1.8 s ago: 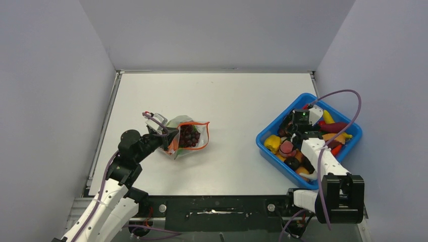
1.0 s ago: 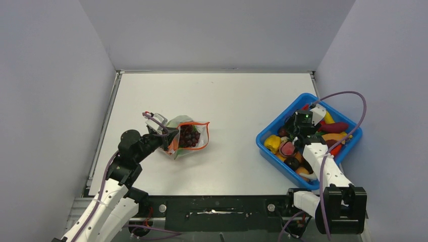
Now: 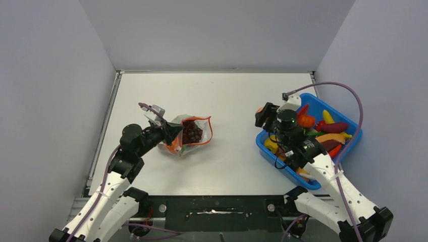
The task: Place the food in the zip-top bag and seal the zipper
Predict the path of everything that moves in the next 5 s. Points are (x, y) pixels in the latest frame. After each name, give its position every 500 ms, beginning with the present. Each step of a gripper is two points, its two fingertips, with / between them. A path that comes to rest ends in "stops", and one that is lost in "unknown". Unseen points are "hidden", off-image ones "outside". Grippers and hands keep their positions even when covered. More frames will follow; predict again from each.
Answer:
orange peach: (263, 114) (224, 121) (197, 127) (192, 132) (185, 136) (182, 140) stops
bunch of dark grapes: (191, 132) (192, 131) (192, 131) (194, 132) (196, 132) (196, 138) (194, 141) stops
robot's right gripper: (258, 115)/(270, 117) (214, 122)/(225, 120) (194, 130)/(204, 127) (185, 130)/(199, 127) (204, 118)/(219, 115) (249, 110)/(259, 110) (267, 123)/(281, 128) (282, 136)/(296, 147) (283, 141)/(298, 153) (284, 144)/(295, 153) (286, 139)/(298, 149)

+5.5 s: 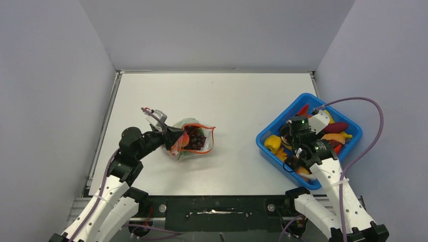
clear zip-top bag with orange zipper: (189, 139) (190, 139) (191, 139) (192, 139) (192, 140) (193, 140) (193, 140) (194, 139) (198, 140) (201, 140) (203, 140)
orange peach: (182, 139) (184, 138) (186, 138) (187, 139) (187, 140) (187, 141) (187, 141) (188, 140) (191, 142) (194, 143) (196, 144)
bunch of dark grapes: (195, 138) (197, 135) (198, 133) (199, 132) (199, 132) (199, 132) (199, 132) (199, 131) (202, 131) (204, 133) (207, 135)
robot's left gripper: (184, 130)/(184, 130) (188, 126)/(188, 126) (188, 126)/(188, 126) (188, 127)/(188, 127) (188, 127)/(188, 127) (188, 127)/(188, 127) (188, 127)/(188, 127) (189, 127)/(189, 127) (191, 127)/(191, 127) (192, 129)/(195, 136) (187, 141)/(190, 151)
robot's right gripper: (287, 131)/(300, 140) (267, 121)/(280, 126) (218, 129)/(230, 127) (199, 135)/(212, 132) (195, 132)/(213, 128) (215, 131)/(223, 130) (220, 140)/(223, 140) (218, 136)/(218, 136) (215, 128)/(215, 128) (221, 128)/(221, 128) (223, 128)/(223, 128)

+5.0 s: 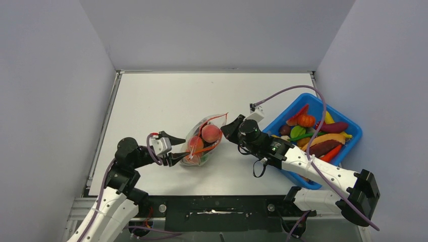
robot's left gripper: (187, 142)/(190, 151) (190, 151)/(193, 160) (194, 154)/(195, 164) (195, 153)/(197, 160) (197, 151)/(198, 156) (204, 157)/(205, 162) (206, 159)/(207, 160) (206, 155)/(207, 156) (205, 155)/(206, 156) (202, 156)/(203, 158) (202, 158)/(203, 159)
robot's right gripper: (223, 128)/(223, 128) (224, 128)/(224, 128) (225, 128)/(225, 128) (224, 128)/(224, 128) (224, 129)/(224, 129) (224, 130)/(224, 130) (225, 132)/(225, 132) (228, 127)/(240, 126) (222, 136)/(228, 122) (209, 159)/(204, 142) (204, 162)/(196, 146)

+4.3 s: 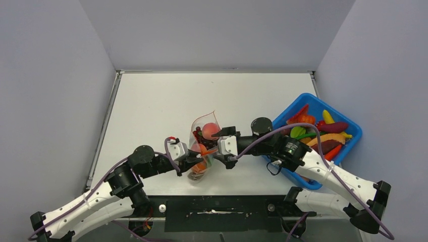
clear zip-top bag with orange zipper: (204, 146) (203, 147) (203, 147) (201, 142) (201, 135) stops
orange peach: (199, 150) (198, 151) (197, 151) (197, 150) (198, 144) stops
pink peach: (211, 131) (210, 132) (208, 132) (206, 128) (208, 122) (209, 118) stops
bunch of dark grapes: (204, 138) (203, 138) (202, 138) (201, 134) (203, 128) stops
robot's left gripper: (203, 156)/(203, 157) (202, 157)/(203, 158) (202, 159)/(203, 160) (199, 155)/(200, 156) (197, 138)/(198, 139) (196, 132)/(197, 138) (192, 135)/(195, 142) (194, 132)/(197, 138) (198, 136)/(198, 136) (195, 139)/(195, 139) (195, 140)/(195, 140)
robot's right gripper: (213, 154)/(211, 137) (205, 162)/(198, 147) (203, 160)/(194, 146) (203, 148)/(202, 147) (204, 137)/(204, 137) (208, 135)/(208, 135) (206, 134)/(206, 134) (204, 134)/(204, 134) (204, 136)/(204, 135) (198, 136)/(198, 126) (194, 142)/(192, 134)

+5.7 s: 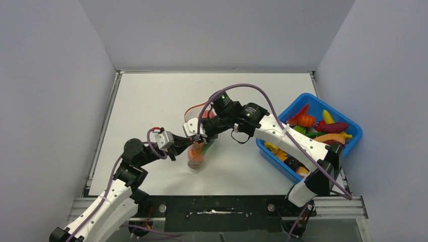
clear zip-top bag with orange zipper: (200, 135) (201, 136) (201, 137) (203, 137) (205, 138) (205, 139) (205, 142) (214, 144) (213, 143) (210, 144) (202, 138)
orange peach: (198, 142) (197, 140) (197, 138) (200, 137) (202, 137) (201, 136) (198, 140) (201, 142) (201, 141) (199, 139) (190, 133)
pink peach: (208, 118) hidden hidden hidden hidden hidden (221, 126) (228, 128) (229, 131) (228, 133) (225, 126)
bunch of dark grapes: hidden hidden (210, 133) (213, 133) (214, 132) (215, 133) (214, 136) (221, 139) (220, 141) (218, 142) (209, 133)
robot's left gripper: (195, 140)/(195, 140) (192, 138)/(192, 138) (191, 137)/(191, 137) (192, 138)/(192, 138) (194, 133)/(196, 138) (196, 133)/(196, 133) (191, 136)/(191, 136) (189, 137)/(189, 137) (188, 137)/(188, 137) (185, 134)/(185, 134) (178, 124)/(178, 124)
robot's right gripper: (192, 139)/(191, 137) (194, 133)/(193, 132) (198, 129)/(198, 127) (205, 127)/(205, 126) (204, 125)/(204, 124) (204, 124)/(203, 123) (215, 121)/(215, 120) (240, 117)/(240, 116) (245, 119)/(245, 118) (243, 129)/(243, 128) (232, 109)/(236, 103)

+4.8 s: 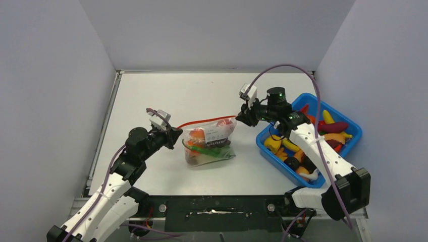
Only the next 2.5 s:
clear zip-top bag with orange zipper: (209, 141) (193, 134) (178, 128) (171, 128) (167, 130) (167, 130)
orange peach: (197, 136) (180, 129) (164, 123) (154, 125) (147, 127) (147, 127)
bunch of dark grapes: (216, 137) (198, 128) (181, 119) (170, 117) (162, 116) (162, 116)
robot's left gripper: (182, 129)/(182, 129) (171, 119)/(171, 119) (147, 116)/(147, 116) (136, 119)/(148, 115) (143, 109)/(157, 106) (164, 108)/(176, 109)
robot's right gripper: (237, 116)/(238, 115) (231, 105)/(244, 92) (235, 110)/(251, 100) (239, 111)/(255, 107) (244, 107)/(262, 106) (249, 105)/(267, 105)

